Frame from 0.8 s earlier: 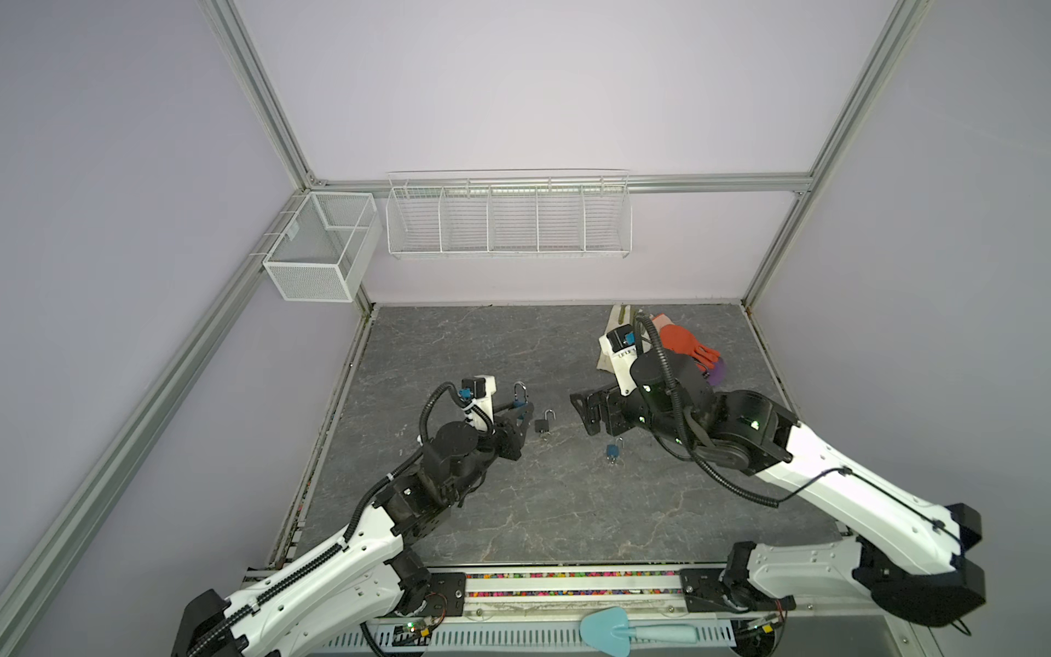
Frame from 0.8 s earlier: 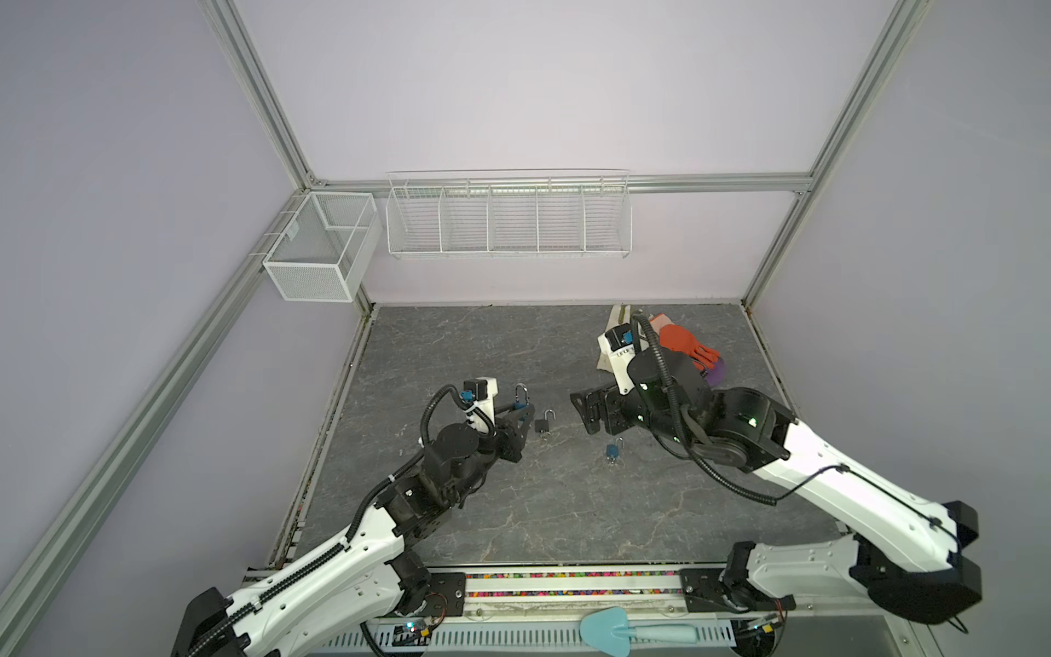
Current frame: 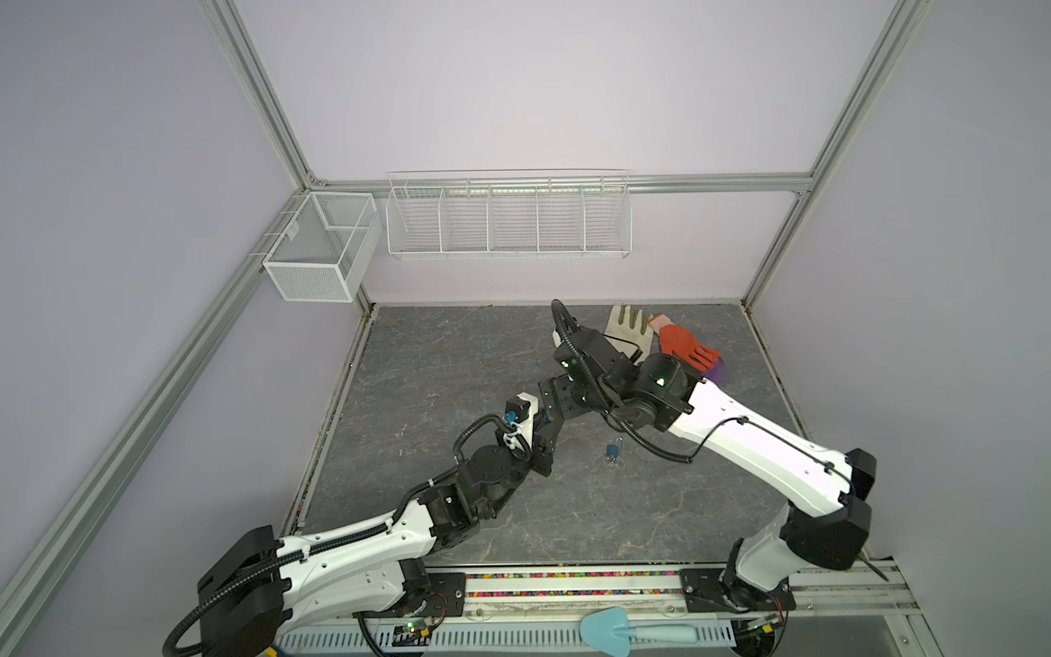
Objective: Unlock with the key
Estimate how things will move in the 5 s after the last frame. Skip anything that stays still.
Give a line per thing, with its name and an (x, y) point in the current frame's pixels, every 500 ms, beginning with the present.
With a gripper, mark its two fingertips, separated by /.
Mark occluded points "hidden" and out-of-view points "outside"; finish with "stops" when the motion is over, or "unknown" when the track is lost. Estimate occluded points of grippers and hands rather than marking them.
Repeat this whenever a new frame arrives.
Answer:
large blue padlock: (544, 417) (546, 416) (549, 417) (553, 419) (555, 421) (554, 421) (557, 423) (565, 427) hidden hidden hidden
robot's left gripper: (546, 410)/(560, 417) (543, 409)/(558, 416) (542, 412)/(557, 419) (549, 414)/(563, 423) (548, 416)/(562, 425) (544, 416)/(559, 425) (544, 415)/(559, 423) (562, 445)/(576, 448) (570, 500)/(584, 499) (573, 498)/(587, 497) (555, 500)/(581, 498)
robot's right gripper: (543, 392)/(585, 377) (545, 386)/(586, 372) (558, 383)/(599, 366) (558, 385)/(596, 363) (563, 393)/(600, 371) (575, 404)/(612, 382) (588, 406)/(625, 387) (639, 422)/(678, 416) (643, 433)/(680, 435) stops

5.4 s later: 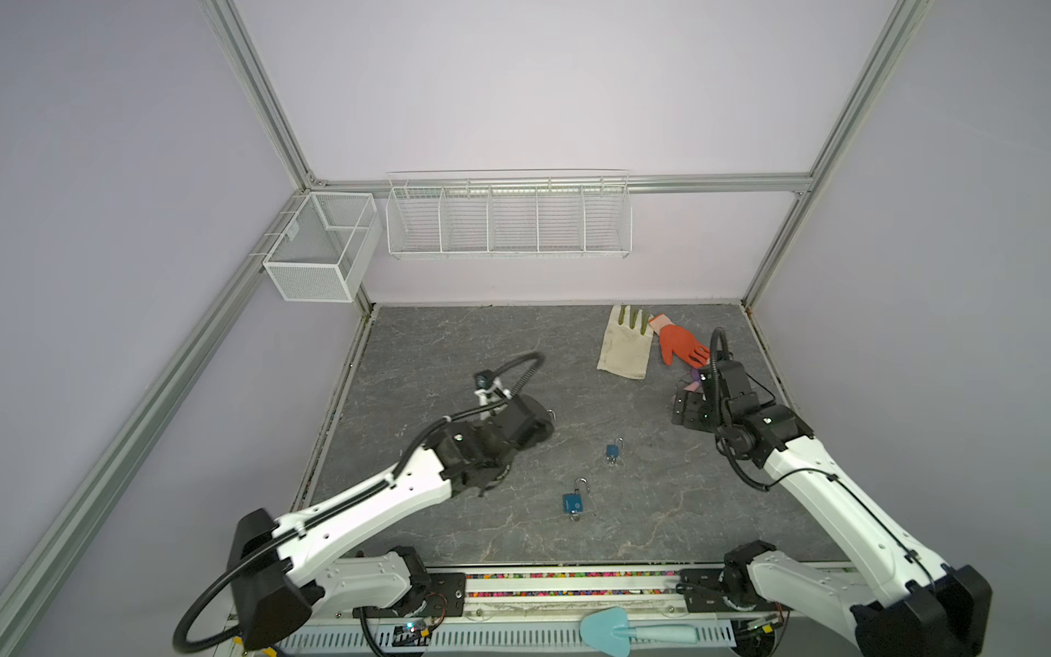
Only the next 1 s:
robot's left gripper: (487, 425)/(532, 411) (361, 441)/(402, 419) (395, 407)/(436, 398)
robot's right gripper: (679, 402)/(720, 410) (723, 412)/(761, 425) (684, 396)/(718, 398)

